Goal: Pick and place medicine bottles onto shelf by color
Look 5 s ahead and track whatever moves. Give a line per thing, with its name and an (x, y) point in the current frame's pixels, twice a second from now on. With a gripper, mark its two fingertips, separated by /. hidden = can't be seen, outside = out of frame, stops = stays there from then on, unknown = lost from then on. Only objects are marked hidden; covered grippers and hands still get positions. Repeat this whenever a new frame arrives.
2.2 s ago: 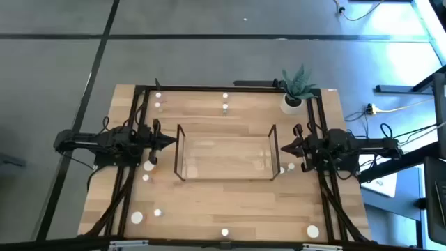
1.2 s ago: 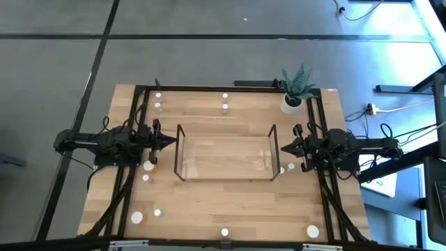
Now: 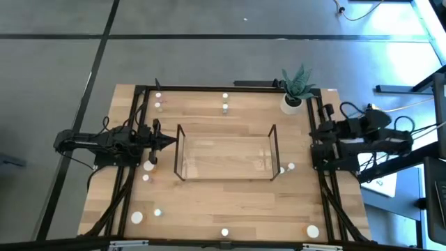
robot's left gripper: (177, 140)/(177, 140) (177, 140)/(177, 140) (177, 140)/(177, 140) (173, 138)/(173, 138) (169, 130)/(169, 130) (162, 131)/(162, 131) stops
robot's right gripper: (307, 135)/(307, 135) (290, 122)/(290, 122) (293, 129)/(293, 129) (296, 135)/(296, 135) (292, 130)/(292, 130) (296, 133)/(296, 133) (290, 126)/(290, 121) (290, 130)/(290, 117) (300, 148)/(300, 135) (299, 157)/(299, 145) (293, 165)/(294, 153)

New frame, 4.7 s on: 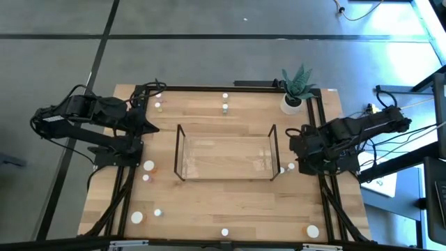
robot's right gripper: (295, 161)/(296, 149) (291, 167)/(292, 156) (292, 169)/(293, 158) (291, 170)/(292, 159) (291, 170)/(292, 160) (289, 171)/(291, 160) (290, 169)/(293, 158) stops

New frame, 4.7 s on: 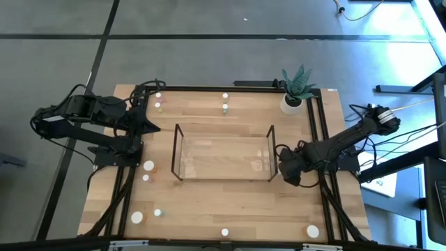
small white-capped medicine bottle: hidden hidden hidden hidden hidden hidden hidden hidden hidden (285, 144) (254, 128)
robot's right gripper: (291, 169)/(295, 159) (291, 169)/(295, 159) (290, 170)/(294, 160) (291, 168)/(293, 161) (291, 167)/(293, 162) (291, 167)/(293, 162) (291, 167)/(294, 162) (295, 166)/(298, 160) (300, 157)/(303, 151) (287, 145)/(290, 139) (259, 129)/(260, 122)

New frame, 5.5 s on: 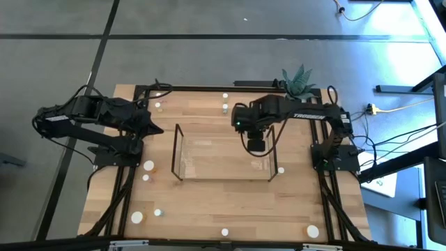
robot's right gripper: (251, 135)/(252, 128) (249, 142)/(248, 136) (251, 146)/(250, 140) (250, 145)/(250, 139) (250, 145)/(250, 139) (250, 146)/(250, 139) (250, 146)/(250, 138) (250, 146)/(250, 138) stops

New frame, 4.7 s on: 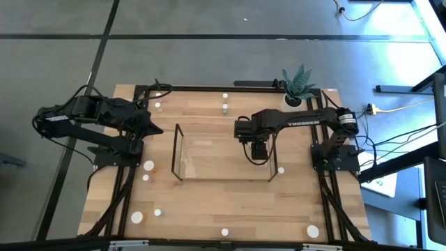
robot's left gripper: (163, 133)/(163, 133) (162, 141)/(162, 141) (161, 160)/(161, 160) (159, 180)/(159, 180) (154, 198)/(154, 198) (154, 207)/(154, 208) (154, 207)/(154, 207) (153, 208)/(153, 208) (155, 206)/(155, 206) (160, 207)/(160, 207) (160, 207)/(160, 207)
robot's right gripper: (256, 145)/(256, 136) (250, 149)/(250, 140) (252, 163)/(251, 153) (253, 173)/(251, 162) (252, 174)/(249, 163) (249, 179)/(246, 168) (241, 194)/(238, 183) (240, 218)/(235, 207) (234, 228)/(228, 218) stops

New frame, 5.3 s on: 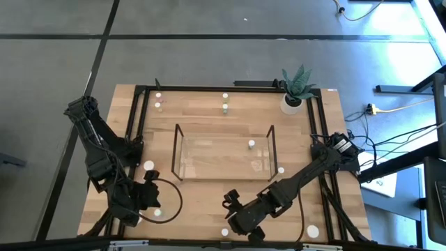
robot's right gripper: (231, 227)/(226, 218) (226, 220)/(221, 210) (227, 224)/(221, 210) (229, 235)/(223, 221) (229, 239)/(221, 226) (228, 240)/(220, 227) (227, 239)/(221, 227) (226, 237)/(222, 229) (225, 235)/(221, 229) (225, 235)/(222, 229) (221, 232)/(219, 225)

